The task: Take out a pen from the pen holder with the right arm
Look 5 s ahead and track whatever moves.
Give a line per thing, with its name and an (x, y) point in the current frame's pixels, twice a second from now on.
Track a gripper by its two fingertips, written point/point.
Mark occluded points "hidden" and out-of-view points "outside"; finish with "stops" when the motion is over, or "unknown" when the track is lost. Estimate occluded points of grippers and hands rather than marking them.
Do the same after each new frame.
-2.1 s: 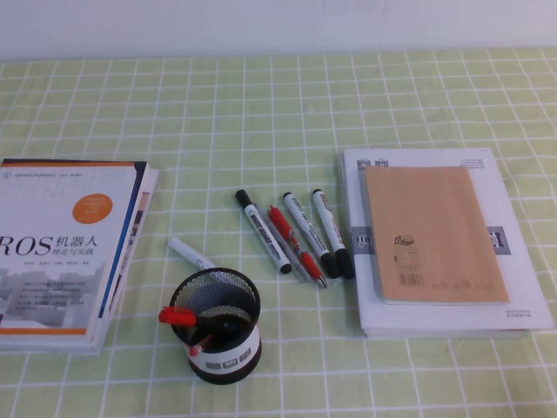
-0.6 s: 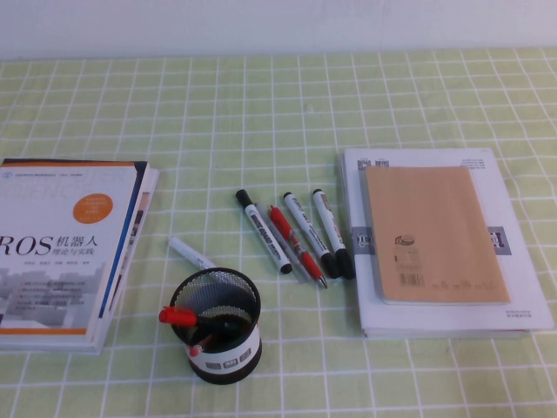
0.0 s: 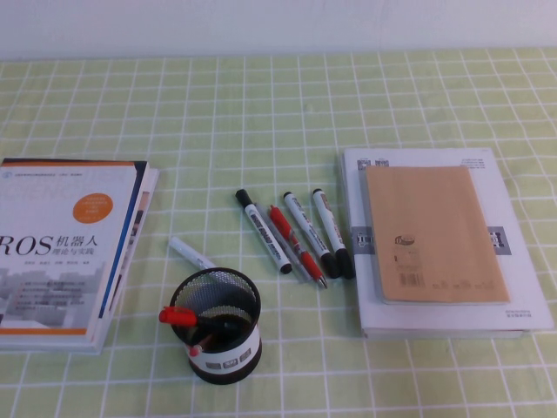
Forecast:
red pencil with eraser: (210, 339) (210, 339) (210, 339) (210, 339) (210, 339) (210, 339) (210, 339) (213, 339) (215, 342) (213, 340) (244, 304)
black robot gripper: outside (463, 275)/(463, 261) (328, 300)/(355, 272) (269, 365)/(320, 307) (224, 395)/(272, 335) (206, 370)/(253, 322) (187, 345)/(233, 309) (185, 333)/(221, 308) (191, 328)/(211, 313) (195, 314)/(205, 307) (228, 270)/(237, 263)

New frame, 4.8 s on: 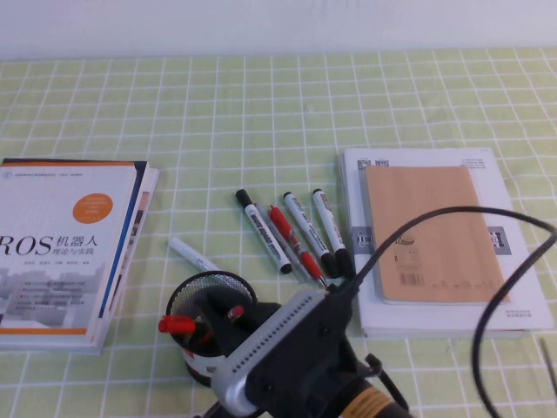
red pencil with eraser: (211, 334) (293, 260) (302, 247) (304, 234) (282, 227) (259, 219) (257, 239) (245, 252) stops
black robot gripper: (198, 299)/(207, 293) (273, 228)/(282, 219) (275, 217)/(283, 218) (270, 205)/(277, 215) (239, 193)/(246, 203) (207, 182)/(214, 192) (200, 189)/(210, 200) (201, 181)/(218, 197) (233, 174)/(244, 187) (335, 215)/(345, 231) (460, 286)/(467, 277)

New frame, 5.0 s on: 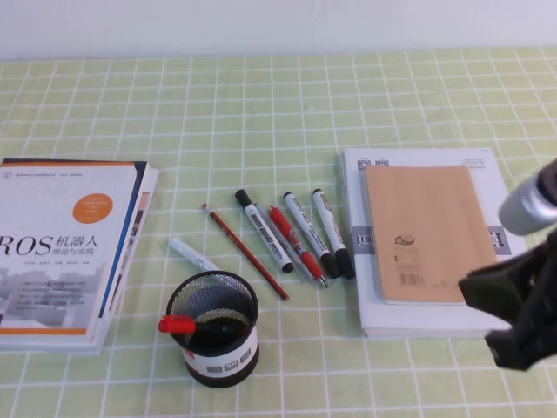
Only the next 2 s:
black robot gripper: (460, 286)/(467, 277) (475, 300)/(482, 290) outside outside outside

